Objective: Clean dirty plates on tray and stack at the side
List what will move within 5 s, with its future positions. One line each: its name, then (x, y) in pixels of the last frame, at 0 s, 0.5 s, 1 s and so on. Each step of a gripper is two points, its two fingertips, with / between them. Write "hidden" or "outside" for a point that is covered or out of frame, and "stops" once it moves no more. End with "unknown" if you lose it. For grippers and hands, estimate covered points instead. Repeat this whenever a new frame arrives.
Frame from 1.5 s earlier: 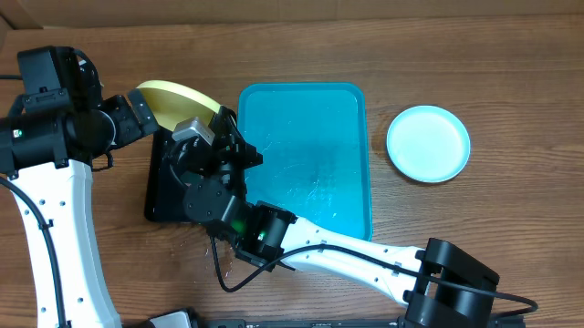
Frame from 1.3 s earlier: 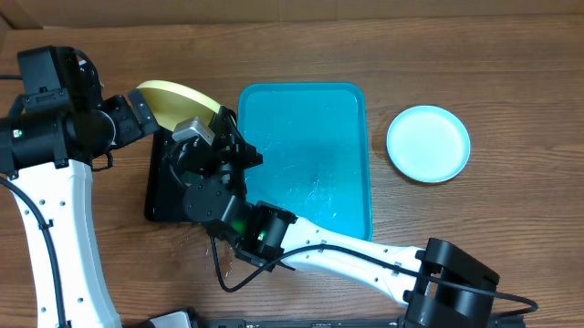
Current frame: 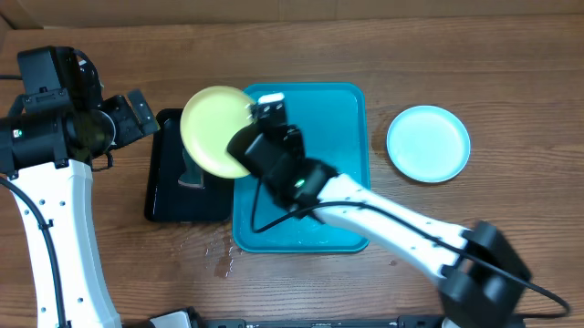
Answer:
yellow plate: (222, 131) (354, 93) (436, 117) (433, 138) (427, 143) (426, 144) (425, 144) (422, 145) (418, 146) stops
robot's right gripper: (273, 127)/(274, 127) (398, 109)/(398, 109) (469, 144)/(469, 144) (462, 162)/(471, 170) (445, 159)/(465, 174) (417, 148)/(423, 151) (384, 146)/(398, 148) (377, 151)/(390, 153) (367, 153)/(381, 155) (364, 153)/(378, 155) (371, 119)/(401, 116)

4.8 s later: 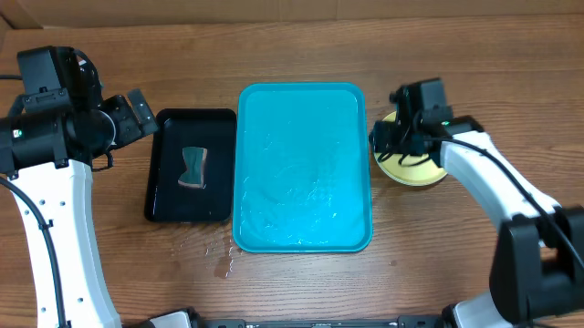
robot's right gripper: (371, 139)/(391, 140) (371, 121)/(413, 117) (372, 121)/(413, 117) (372, 121)/(413, 117) (372, 121)/(413, 117) (385, 102)/(433, 96) (412, 101)/(468, 89) (446, 142)/(511, 125) (462, 210)/(528, 188) (445, 216)/(505, 192) (471, 220)/(544, 190)

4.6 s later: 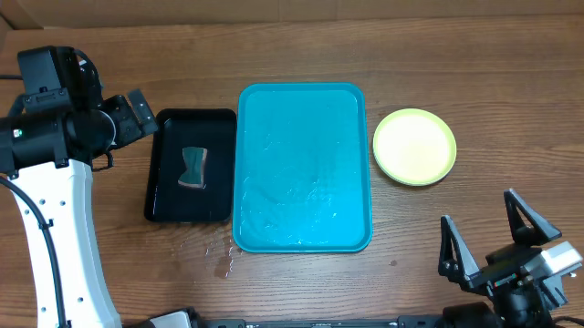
robot's left gripper: (99, 141)/(148, 116) (99, 141)/(148, 116) (99, 141)/(148, 116) (99, 141)/(148, 116) (99, 141)/(148, 116) (99, 141)/(148, 116) (99, 141)/(148, 116) (99, 141)/(148, 116) (99, 141)/(148, 116) (123, 134)/(173, 114) (161, 149)/(216, 141)
robot's right gripper: (445, 214)/(505, 190) (472, 218)/(545, 189) (441, 191)/(500, 171) (411, 187)/(458, 175) (410, 191)/(457, 180) stops

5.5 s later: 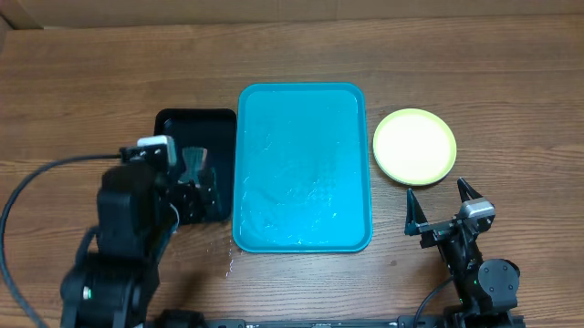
robot's left gripper: (156, 176)/(210, 168) (107, 164)/(169, 162) (76, 201)/(147, 210) (117, 180)/(175, 180) (146, 185)/(194, 180) (153, 196)/(200, 190) stops

